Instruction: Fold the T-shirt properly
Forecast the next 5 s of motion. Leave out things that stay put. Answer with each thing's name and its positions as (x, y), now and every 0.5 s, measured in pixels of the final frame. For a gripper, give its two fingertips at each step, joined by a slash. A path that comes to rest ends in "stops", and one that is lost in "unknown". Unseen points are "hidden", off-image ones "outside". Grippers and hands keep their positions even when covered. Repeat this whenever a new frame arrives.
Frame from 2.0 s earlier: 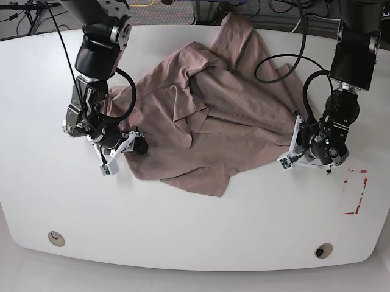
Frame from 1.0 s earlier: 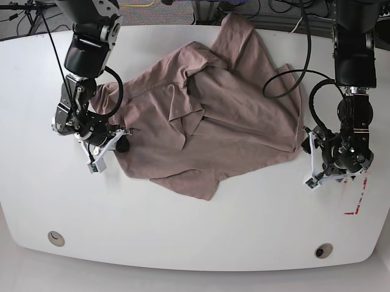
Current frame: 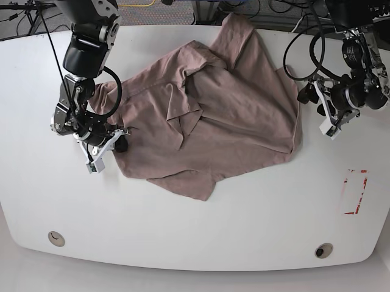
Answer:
dusty pink T-shirt: (207, 114) (207, 114) (207, 114) (207, 114) (207, 114) (206, 114) (201, 115) stops
robot's left gripper: (316, 113)/(300, 102) (303, 90)/(286, 81) (290, 85)/(274, 75) (289, 85)/(274, 77) (285, 82)/(283, 80) (315, 91)/(313, 89) (339, 113)/(336, 110) (302, 98)/(288, 86) (301, 92)/(287, 81) (297, 87)/(284, 77) (286, 80)/(284, 79)
robot's right gripper: (124, 151)/(123, 152) (124, 151)/(122, 151) (124, 151)/(123, 152) (124, 151)/(123, 151) (124, 151)/(122, 151) (122, 152)/(120, 152) (110, 154)/(109, 154) stops

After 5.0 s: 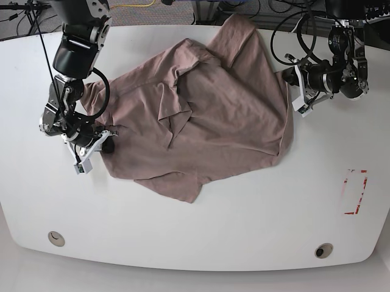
dusty pink T-shirt: (199, 115) (199, 115) (200, 116) (213, 119) (225, 133) (221, 189) (211, 238) (206, 263) (213, 251) (208, 216) (193, 174)
robot's left gripper: (286, 80)/(284, 79) (296, 88)/(295, 87) (324, 114)/(324, 114) (350, 149)/(350, 148) (361, 192)/(360, 191) (379, 231)/(378, 231) outside outside outside (389, 259)/(388, 259) (374, 187)/(373, 186)
robot's right gripper: (111, 152)/(109, 153) (111, 152)/(109, 152) (105, 159)/(103, 159) (99, 174)/(97, 174) (92, 202)/(90, 203) (75, 245)/(73, 246) outside outside outside (41, 228)/(39, 229) (60, 161)/(58, 162)

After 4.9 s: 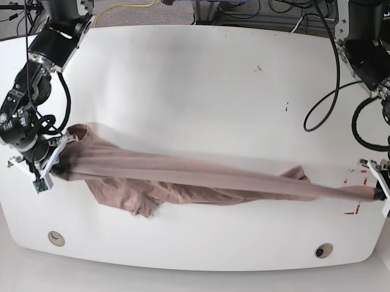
dusty pink T-shirt: (192, 179) (196, 154) (199, 135) (200, 132) (202, 130) (207, 117) (204, 121) (203, 124) (204, 121) stops
robot's left gripper: (376, 199)/(376, 199) (367, 138)/(366, 138) (352, 97)/(351, 97) (352, 87)/(351, 87) (352, 83)/(352, 82) (352, 50)/(351, 50) (360, 84)/(359, 84) (364, 103)/(363, 102) (360, 80)/(360, 80) (357, 82)/(357, 81) (356, 84)/(355, 84)
robot's right gripper: (57, 171)/(55, 171) (69, 129)/(67, 129) (86, 98)/(84, 99) (87, 92)/(85, 93) (87, 89)/(85, 89) (88, 80)/(86, 81) (87, 83)/(85, 84) (87, 87)/(85, 87) (89, 78)/(87, 79) stops

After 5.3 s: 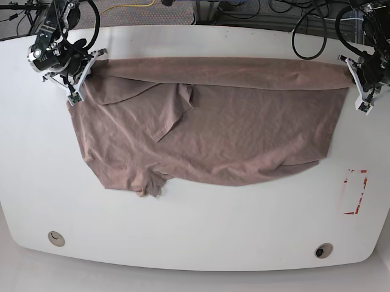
dusty pink T-shirt: (204, 120) (204, 120) (204, 129) (211, 157) (213, 201) (204, 240) (189, 257) (186, 257) (194, 246) (193, 241) (189, 245)
robot's left gripper: (355, 84)/(355, 84) (356, 89)/(355, 89) (358, 131)/(357, 130) (364, 189)/(364, 189) (381, 247)/(380, 247) outside outside outside outside outside outside
robot's right gripper: (89, 76)/(88, 77) (89, 79)/(87, 79) (86, 108)/(84, 109) (70, 157)/(68, 157) (45, 211)/(43, 211) (22, 266)/(20, 267) outside outside outside (18, 270)/(15, 271) (21, 284)/(19, 285)

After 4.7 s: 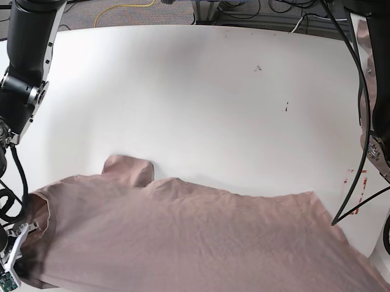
dusty pink T-shirt: (190, 242) (191, 248) (201, 255) (199, 241) (186, 205) (179, 165) (190, 150) (201, 134) (200, 128) (195, 123) (193, 121)
robot's left gripper: outside outside outside outside (378, 267)/(377, 267) (371, 196)/(370, 195) (369, 133)/(369, 133) (370, 99)/(370, 99) (363, 92)/(362, 92) (358, 115)/(358, 114) (352, 130)/(351, 130)
robot's right gripper: (18, 273)/(16, 274) outside outside (22, 274)/(19, 275) (26, 213)/(24, 213) (40, 156)/(38, 157) (54, 119)/(52, 120) (70, 90)/(68, 91) (78, 68)/(76, 68) (83, 58)/(81, 58) (77, 56)/(75, 57)

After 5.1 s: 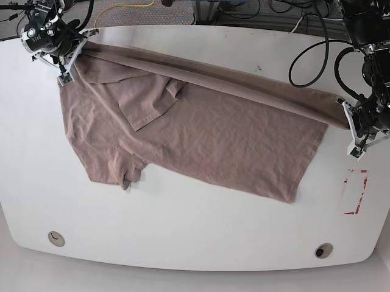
robot's left gripper: (351, 130)/(350, 129) (338, 133)/(337, 133) (339, 139)/(331, 134) (350, 172)/(335, 162) (333, 151)/(317, 141) (320, 126)/(306, 116) (326, 111)/(314, 103) (328, 98)/(316, 91) (345, 119)/(332, 112) (364, 118)/(347, 113) (350, 113)/(334, 109)
robot's right gripper: (78, 56)/(76, 56) (81, 54)/(79, 54) (82, 53)/(77, 55) (77, 54)/(52, 59) (85, 71)/(60, 76) (89, 76)/(65, 80) (84, 85)/(59, 89) (84, 83)/(58, 86) (84, 83)/(59, 87) (84, 83)/(59, 87) (87, 82)/(62, 85)

